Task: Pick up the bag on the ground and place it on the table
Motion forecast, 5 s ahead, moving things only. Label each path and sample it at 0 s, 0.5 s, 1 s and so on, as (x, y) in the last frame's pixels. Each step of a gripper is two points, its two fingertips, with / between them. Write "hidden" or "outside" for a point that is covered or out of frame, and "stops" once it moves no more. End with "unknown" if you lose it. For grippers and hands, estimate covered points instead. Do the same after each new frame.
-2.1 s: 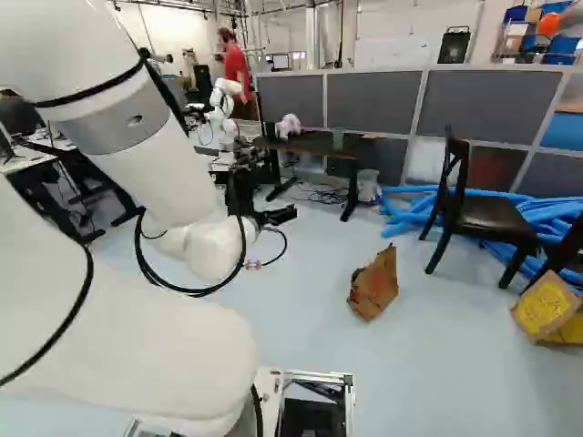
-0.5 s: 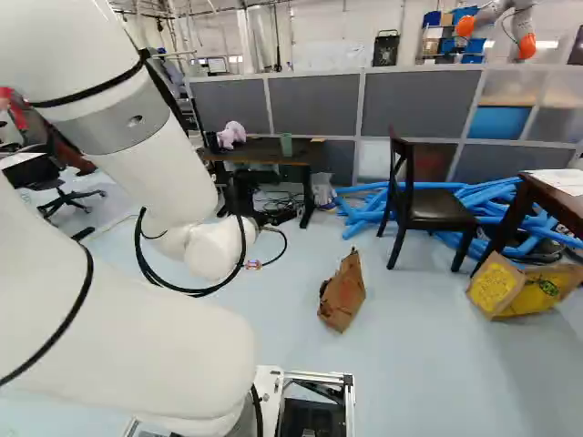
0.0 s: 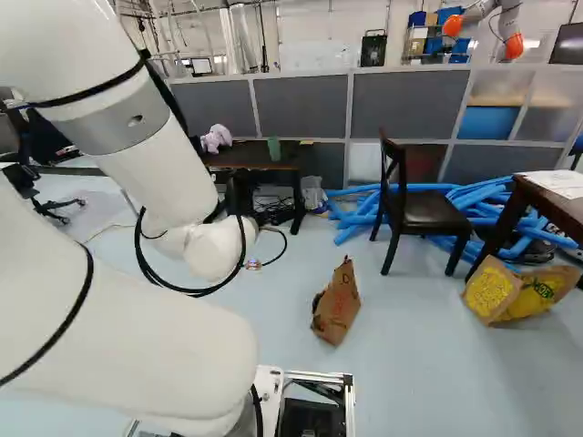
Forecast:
black robot gripper: (239, 202)/(295, 211) (250, 199)/(303, 208) (264, 201)/(315, 209) (278, 206)/(325, 214) (291, 215)/(335, 224) (298, 221)/(340, 231) (302, 227)/(342, 237) (306, 236)/(345, 246) (307, 249)/(346, 258) (309, 259)/(347, 266) (312, 267)/(347, 273)

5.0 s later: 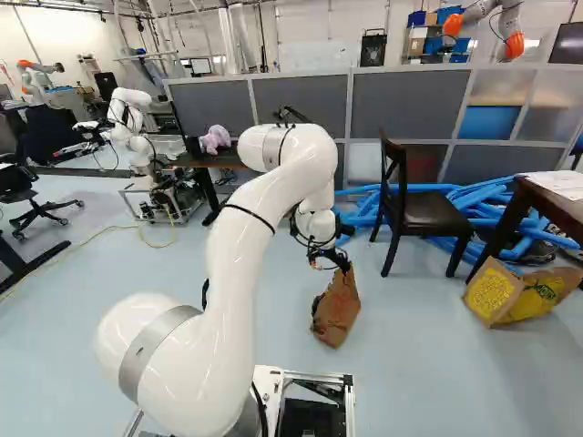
brown paper bag with red logo: (336, 307) (336, 307) (336, 307) (336, 307) (336, 307) (335, 307) (332, 308) (329, 308) (324, 310) (318, 312) (310, 312)
black robot gripper: (312, 267)/(347, 273) (312, 271)/(345, 280) (312, 276)/(342, 289) (313, 281)/(342, 295) (314, 285)/(342, 298) (322, 290)/(337, 297) (329, 293)/(333, 294) (328, 293)/(331, 294) (324, 295)/(328, 296) (318, 296)/(321, 296) (310, 295)/(314, 296)

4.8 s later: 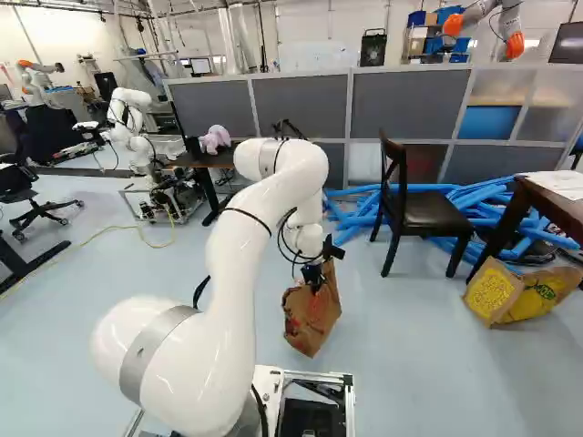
brown paper bag with red logo: (313, 312) (305, 312) (299, 313) (293, 312) (291, 309) (289, 305) (287, 299) (285, 294) (282, 290) (280, 284) (275, 278)
black robot gripper: (313, 295)/(317, 296) (306, 294)/(310, 295) (300, 294)/(303, 295) (295, 293)/(299, 294) (293, 291)/(296, 291) (290, 286)/(294, 287) (289, 281)/(292, 282) (287, 276)/(291, 277) (284, 270)/(288, 271) (281, 265)/(285, 266) (278, 258)/(281, 259)

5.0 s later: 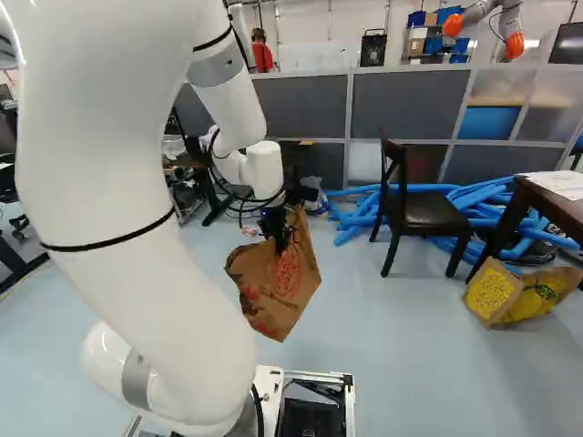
brown paper bag with red logo: (275, 278) (271, 270) (269, 261) (269, 251) (265, 240) (261, 229) (257, 220) (254, 212) stops
black robot gripper: (278, 258)/(281, 259) (274, 250)/(278, 251) (273, 241)/(277, 241) (273, 230)/(277, 231) (270, 219)/(274, 220) (267, 208)/(271, 209) (265, 198)/(270, 199) (263, 188)/(268, 188) stops

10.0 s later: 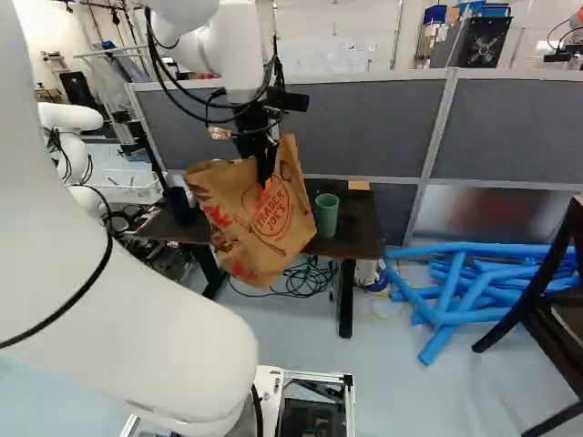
brown paper bag with red logo: (253, 211) (254, 210) (255, 208) (257, 202) (257, 196) (260, 190) (266, 188) (270, 189) (272, 191) (272, 195) (272, 198)
black robot gripper: (263, 188)/(268, 188) (263, 188)/(268, 188) (264, 186)/(269, 186) (264, 181)/(269, 181) (262, 174)/(267, 174) (264, 168)/(268, 168) (268, 168)/(272, 168) (272, 170)/(276, 170) (270, 170)/(281, 171) (260, 168)/(288, 171) (254, 165)/(292, 169)

